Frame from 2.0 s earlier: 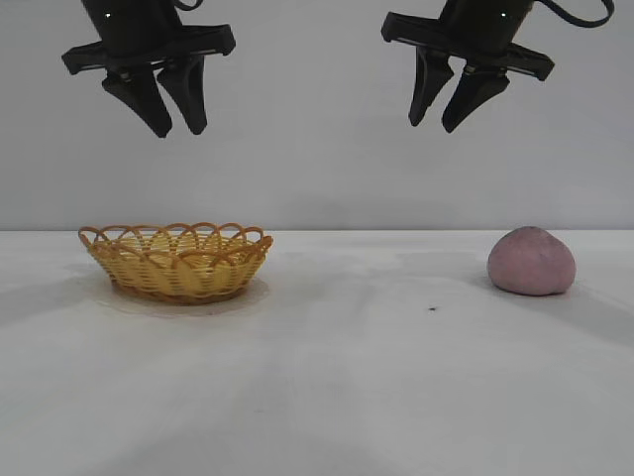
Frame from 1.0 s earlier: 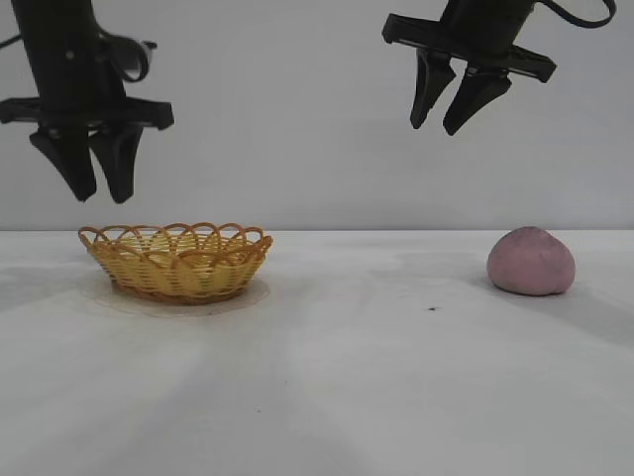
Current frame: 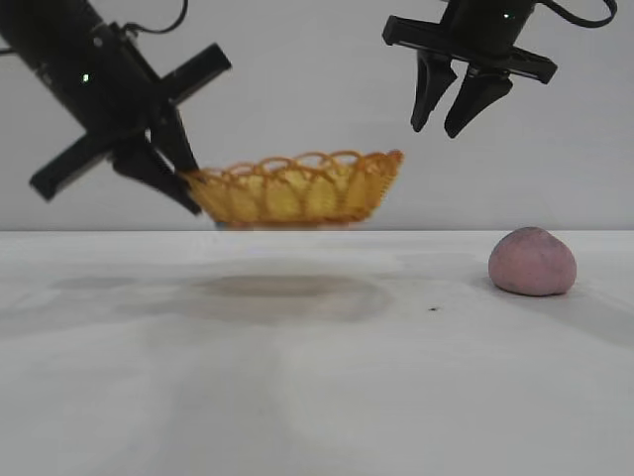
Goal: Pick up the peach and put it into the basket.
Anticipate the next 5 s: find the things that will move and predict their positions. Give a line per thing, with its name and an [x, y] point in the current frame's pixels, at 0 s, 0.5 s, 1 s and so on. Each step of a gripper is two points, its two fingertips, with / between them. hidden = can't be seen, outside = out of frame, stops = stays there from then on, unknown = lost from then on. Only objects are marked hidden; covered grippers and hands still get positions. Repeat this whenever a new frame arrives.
yellow woven basket: [292, 190] [279, 288] stops
pink peach: [531, 262] [531, 262] [531, 262] [531, 262] [531, 262] [531, 262] [531, 262] [531, 262] [527, 255] [513, 233] [449, 167]
left gripper: [197, 212]/[206, 196] [165, 303]/[188, 281] [107, 237]/[194, 181] [4, 197]/[13, 188] outside outside outside outside outside outside outside
right gripper: [416, 131]/[451, 137] [417, 132]/[452, 138] [417, 133]/[452, 139] [417, 133]/[452, 139] [418, 135]/[454, 142] [418, 140]/[454, 146] [419, 144]/[454, 150] [421, 146]/[455, 152] [437, 159]/[470, 162] [467, 182]/[490, 181] [438, 148]/[454, 144]

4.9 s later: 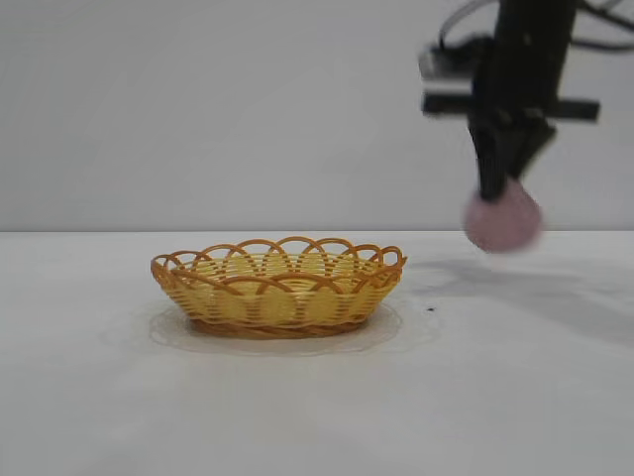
pink peach: [502, 216] [357, 163] [282, 250] [261, 271] stops
right gripper: [489, 199]/[505, 195] [346, 141]/[377, 137] [267, 226]/[325, 223] [423, 194]/[487, 197] [605, 171]/[632, 178] outside outside outside outside outside outside

